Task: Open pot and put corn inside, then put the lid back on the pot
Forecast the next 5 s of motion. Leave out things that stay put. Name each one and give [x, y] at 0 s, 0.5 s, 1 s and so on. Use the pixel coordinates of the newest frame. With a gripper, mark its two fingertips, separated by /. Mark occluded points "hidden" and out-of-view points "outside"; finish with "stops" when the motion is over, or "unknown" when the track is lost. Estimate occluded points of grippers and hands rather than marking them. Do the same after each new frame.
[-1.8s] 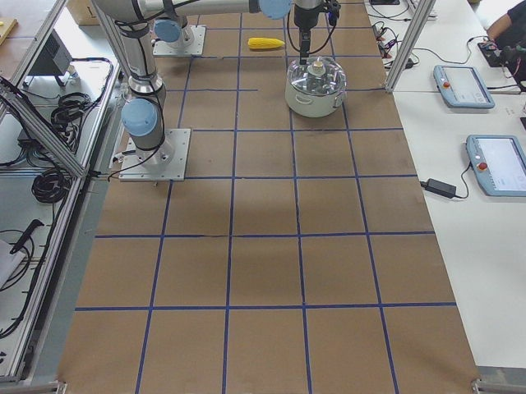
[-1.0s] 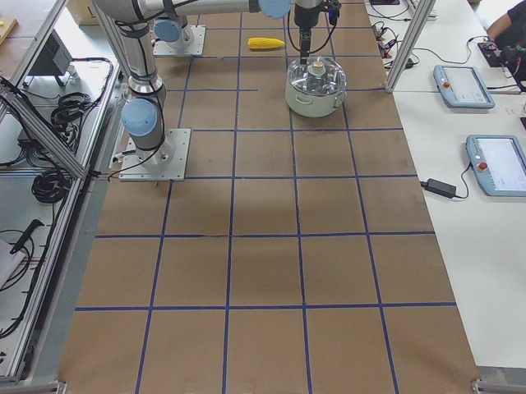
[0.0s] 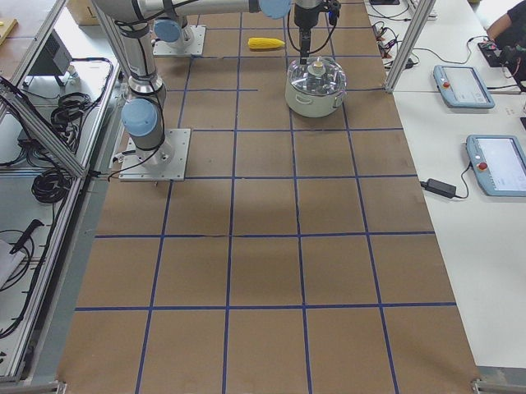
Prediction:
glass pot lid: [316, 75] [316, 75] [316, 75] [316, 75] [316, 75] [316, 75] [316, 75] [316, 75] [316, 75] [319, 62] [321, 50]
robot's right gripper: [303, 48]/[303, 64] [303, 49]/[303, 65] [306, 44]/[306, 61] [311, 41]/[310, 57] [317, 53]/[317, 68] [320, 58]/[321, 73] [320, 61]/[321, 75] [320, 63]/[320, 75] [318, 64]/[318, 73] [317, 60]/[317, 67] [322, 38]/[322, 46]

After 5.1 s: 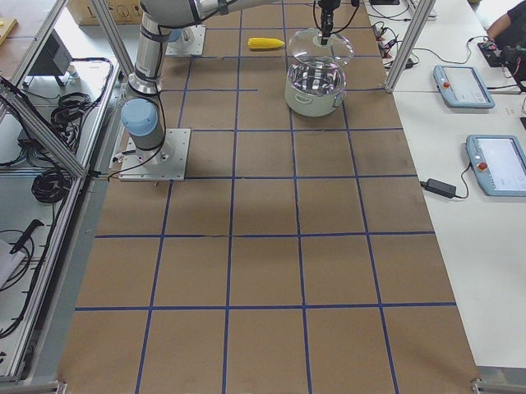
glass pot lid: [321, 48] [308, 61] [295, 73] [289, 80] stops
yellow corn cob: [265, 43] [265, 43] [265, 43] [265, 43] [265, 43] [265, 43] [268, 42] [272, 38] [279, 34] [294, 29] [307, 37]
robot's left gripper: outside outside outside outside/[279, 3] [271, 12]/[271, 23] [262, 29]/[262, 39] [261, 35]/[261, 46] [264, 39]/[264, 44] [279, 27]/[279, 32] [296, 25]/[297, 29] [307, 42]/[308, 46]
robot's right gripper: [323, 36]/[323, 45] [315, 47]/[315, 56] [299, 63]/[298, 72] [293, 69]/[292, 78] stops

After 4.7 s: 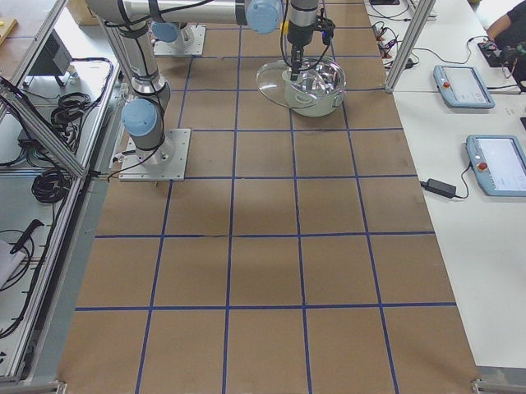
glass pot lid: [290, 84] [291, 84] [291, 84] [291, 83] [292, 83] [293, 79] [300, 67] [310, 60] [314, 70] stops
yellow corn cob: [299, 27] [311, 44] [323, 60] [320, 67] [317, 75] stops
robot's left gripper: [300, 30]/[301, 34] [310, 50]/[311, 53] [316, 59]/[316, 61] [315, 63]/[316, 69] [315, 49]/[318, 61] [310, 14]/[311, 25] outside outside outside outside outside
robot's right gripper: [294, 71]/[294, 80] [294, 71]/[294, 80] [294, 71]/[294, 80] [295, 71]/[295, 80] [295, 71]/[295, 80] [297, 65]/[296, 74] [303, 43]/[303, 52] [316, 50]/[316, 58] [316, 59]/[316, 66] stops

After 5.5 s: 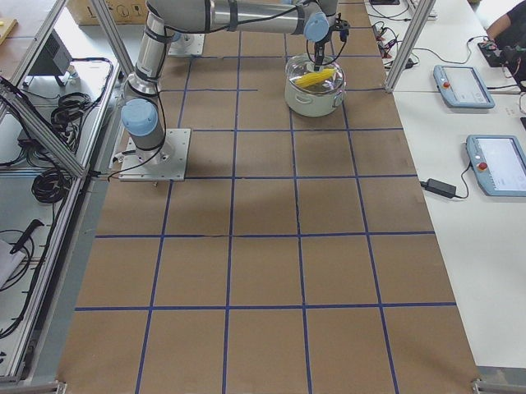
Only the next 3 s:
robot's right gripper: [316, 63]/[316, 70] [317, 63]/[317, 70] [321, 61]/[322, 70] [323, 59]/[324, 69] [322, 54]/[322, 67] [303, 63]/[302, 80] [299, 63]/[298, 80]

